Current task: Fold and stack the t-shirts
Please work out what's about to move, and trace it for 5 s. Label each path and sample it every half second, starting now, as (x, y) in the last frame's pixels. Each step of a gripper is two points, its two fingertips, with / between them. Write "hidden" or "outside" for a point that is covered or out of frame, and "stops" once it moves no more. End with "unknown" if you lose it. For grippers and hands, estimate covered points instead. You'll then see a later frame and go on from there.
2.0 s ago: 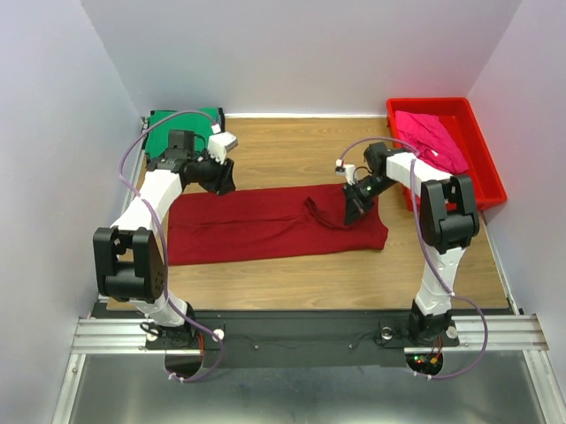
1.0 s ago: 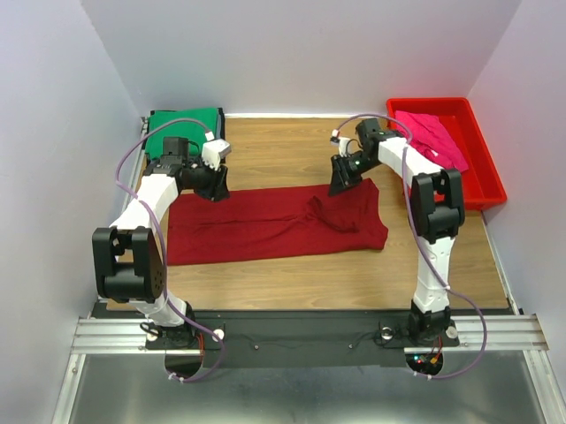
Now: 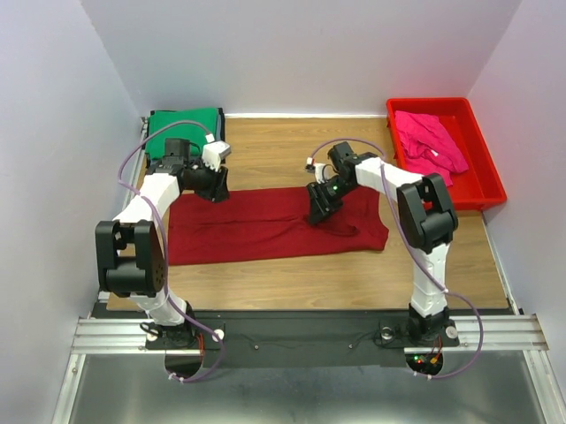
dark red t-shirt: (279, 223) (279, 223) (279, 223) (279, 223) (279, 223) (279, 223) (279, 223) (279, 223) (279, 223) (277, 217) (273, 205)
left gripper: (214, 202)/(228, 198) (216, 204)/(229, 200) (222, 206)/(237, 202) (268, 208)/(285, 205) (287, 211)/(304, 209) (286, 210)/(303, 208) (285, 210)/(302, 208) (292, 219)/(309, 216) (293, 229)/(310, 228) (265, 218)/(280, 218) (226, 205)/(239, 202)
right gripper: (310, 223)/(320, 221) (329, 220)/(343, 216) (342, 232)/(356, 227) (352, 226)/(366, 220) (358, 231)/(371, 224) (363, 232)/(366, 230) (376, 234)/(380, 231) (378, 239)/(384, 236) (369, 237)/(384, 228) (360, 217)/(373, 210) (351, 181)/(364, 176)

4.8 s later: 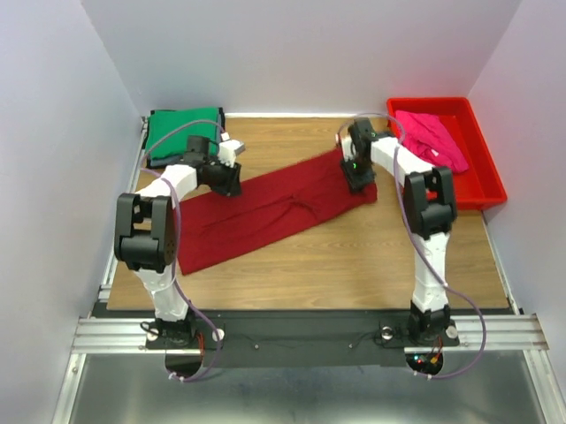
dark red t-shirt: (273, 209) (274, 199) (276, 195) (282, 205) (285, 215) (282, 213) (285, 211) (298, 217) (309, 221) stops
left gripper: (227, 196)/(241, 194) (223, 218)/(237, 214) (228, 244)/(240, 240) (270, 269)/(283, 269) (294, 253)/(312, 253) (262, 234)/(279, 229) (266, 258)/(284, 254) (271, 257)/(290, 254) (273, 248)/(292, 245) (264, 204)/(280, 201) (279, 177)/(292, 177)
right gripper: (353, 192)/(364, 186) (348, 164)/(362, 159) (346, 152)/(361, 148) (343, 159)/(357, 155) (334, 160)/(346, 157) (321, 158)/(331, 157) (317, 162)/(328, 160) (335, 182)/(348, 179) (347, 196)/(361, 193) (331, 190)/(343, 186) (320, 169)/(331, 167)

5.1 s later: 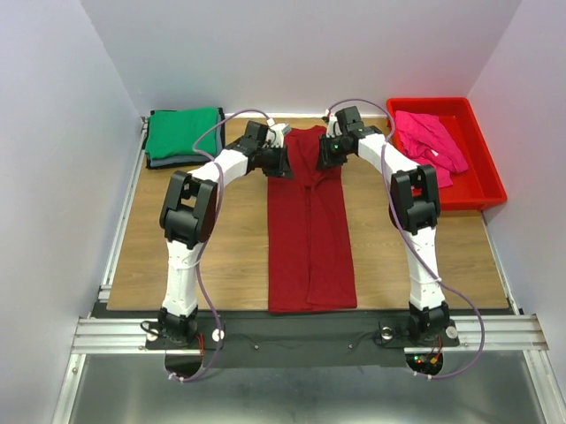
dark red t-shirt: (309, 221) (306, 209) (305, 202) (304, 201) (304, 201) (304, 201) (304, 201) (304, 201) (304, 201) (305, 202) (306, 208)
left gripper: (281, 177)/(294, 178) (278, 168)/(290, 169) (281, 159)/(285, 140) (252, 168)/(262, 141) (242, 243)/(262, 223) (264, 287)/(268, 260) (274, 298)/(276, 270) (279, 291)/(282, 276) (284, 286)/(287, 280) stops
right gripper: (318, 169)/(329, 167) (313, 160)/(322, 159) (309, 152)/(319, 134) (331, 161)/(347, 156) (347, 222)/(366, 235) (342, 257)/(345, 275) (335, 270)/(337, 291) (336, 278)/(337, 285) (336, 279)/(338, 284) (338, 279)/(340, 284) (346, 276)/(348, 281)

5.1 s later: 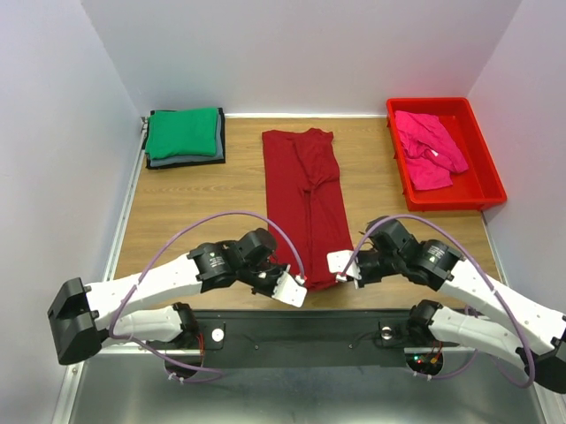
dark red t-shirt: (306, 209) (306, 203) (306, 197) (305, 193) (304, 189) (304, 187) (304, 187) (304, 187) (304, 187) (303, 192) (298, 218)
left gripper: (279, 286)/(281, 282) (277, 256)/(280, 251) (276, 232)/(278, 227) (276, 216)/(277, 212) (275, 201)/(276, 198) (271, 188)/(271, 169) (278, 225)/(278, 204) (286, 246)/(286, 223) (283, 243)/(283, 233) (279, 244)/(279, 239) (276, 268)/(279, 263)
right gripper: (348, 276)/(350, 280) (345, 246)/(346, 250) (341, 222)/(342, 227) (337, 208)/(338, 212) (333, 193)/(334, 198) (331, 171)/(331, 187) (340, 204)/(340, 222) (338, 223)/(339, 241) (337, 231)/(338, 240) (339, 238)/(340, 243) (347, 252)/(348, 256)

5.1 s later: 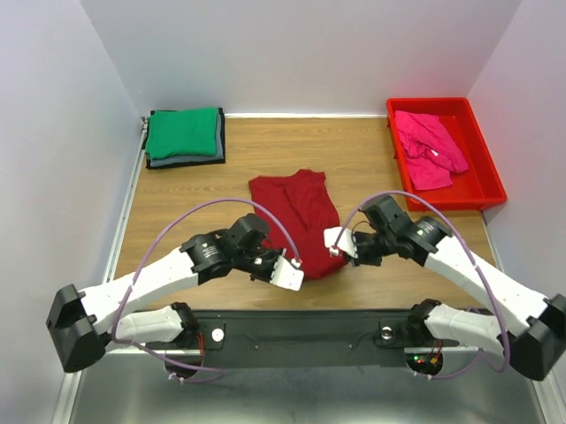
dark red t-shirt: (297, 224) (302, 238) (302, 228) (291, 222) (294, 241) (296, 265) (296, 265) (296, 265) (296, 263) (296, 260) (294, 258)
left gripper: (276, 274)/(279, 269) (264, 284)/(267, 278) (264, 209)/(268, 206) (251, 200)/(255, 198) (257, 215)/(261, 213) (253, 229)/(262, 228) (260, 222)/(278, 224) (286, 231)/(303, 233) (291, 231)/(302, 233) (291, 226)/(299, 227) (280, 218)/(293, 218)
right gripper: (348, 255)/(350, 260) (356, 257)/(357, 261) (343, 200)/(348, 201) (319, 193)/(324, 193) (328, 215)/(332, 214) (328, 225)/(337, 222) (315, 214)/(329, 207) (307, 223)/(318, 217) (314, 223)/(323, 220) (322, 220)/(329, 218) (328, 207)/(339, 204)

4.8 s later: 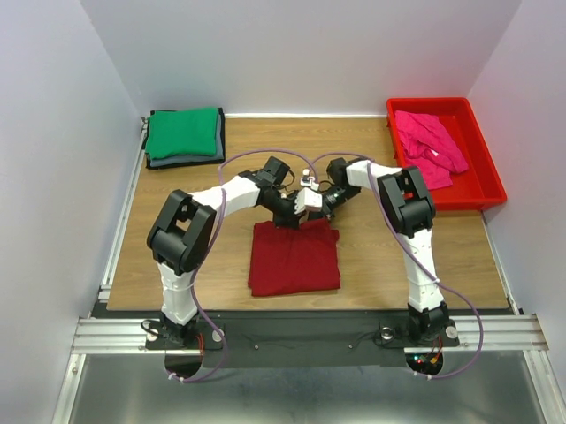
dark red t-shirt: (294, 258) (294, 258) (294, 258) (294, 258) (294, 258) (295, 252) (295, 235) (297, 219) stops
left gripper: (289, 227)/(297, 228) (267, 209)/(286, 208) (253, 223)/(268, 222) (251, 225)/(264, 224) (256, 224)/(262, 224) (255, 219)/(259, 219) (255, 205)/(259, 205) (247, 190)/(259, 190) (279, 180)/(260, 164) (270, 199)/(279, 188) (283, 197)/(275, 187)
right gripper: (323, 218)/(330, 217) (334, 197)/(349, 191) (331, 220)/(347, 213) (325, 223)/(339, 217) (329, 226)/(334, 224) (331, 217)/(335, 215) (330, 207)/(335, 205) (329, 188)/(341, 184) (312, 162)/(329, 165) (303, 187)/(313, 198) (310, 187)/(319, 196)

